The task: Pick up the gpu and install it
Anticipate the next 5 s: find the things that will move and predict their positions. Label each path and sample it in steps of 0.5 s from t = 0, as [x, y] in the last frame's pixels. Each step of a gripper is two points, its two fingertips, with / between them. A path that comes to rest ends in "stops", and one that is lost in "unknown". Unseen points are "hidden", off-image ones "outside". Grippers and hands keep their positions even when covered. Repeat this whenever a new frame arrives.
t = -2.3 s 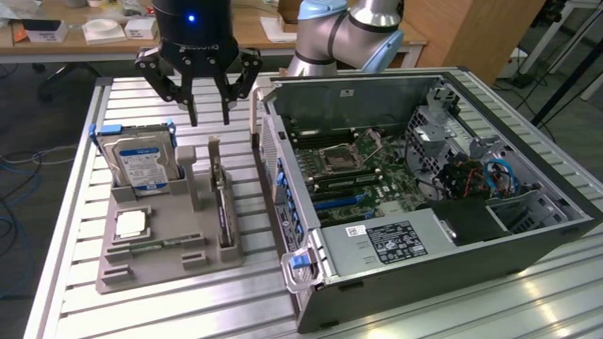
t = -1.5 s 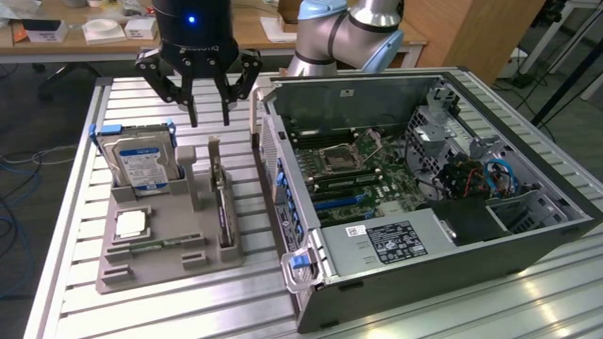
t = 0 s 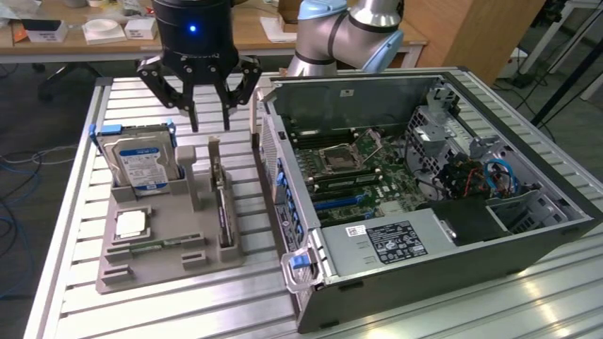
gripper: [225, 128]/[197, 129] [225, 129]/[197, 131] [225, 131]/[197, 132] [225, 133]/[198, 134] [226, 135]/[198, 136] [226, 136]/[198, 138] [226, 138]/[198, 139] [226, 139]/[199, 140] stops

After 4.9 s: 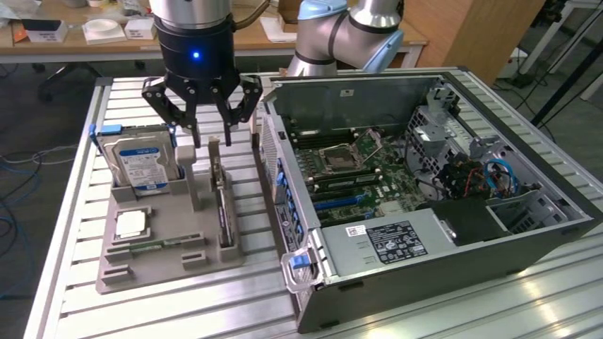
gripper: [227, 143]/[199, 145] [227, 144]/[199, 146] [227, 146]/[200, 147] [227, 147]/[200, 149] [227, 149]/[200, 151] [227, 151]/[200, 153] [227, 153]/[201, 155] [228, 155]/[201, 157] stops

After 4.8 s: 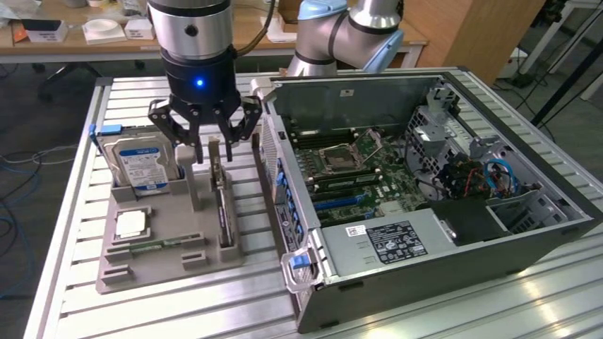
gripper: [228, 158]/[202, 160] [228, 160]/[202, 162] [228, 161]/[202, 164] [229, 163]/[202, 165] [229, 166]/[203, 168] [229, 168]/[203, 170] [229, 171]/[204, 173] [230, 174]/[204, 176] [230, 176]/[204, 178] [230, 179]/[205, 181] [231, 182]/[205, 184]

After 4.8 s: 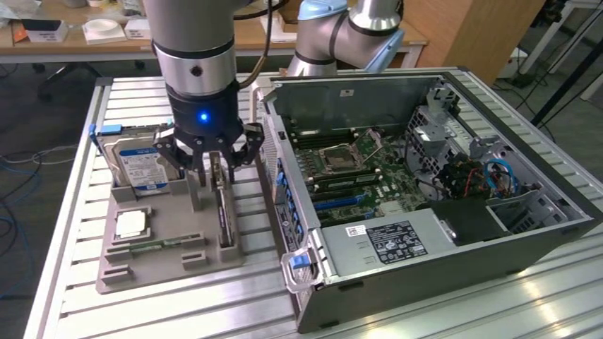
gripper: [230, 181]/[205, 183] [231, 183]/[205, 186] [231, 185]/[206, 188] [231, 187]/[206, 189] [231, 189]/[206, 191] [231, 189]/[206, 191] [232, 191]/[207, 193] [232, 193]/[207, 195] [232, 195]/[207, 198] [232, 198]/[208, 200] [232, 200]/[208, 202]

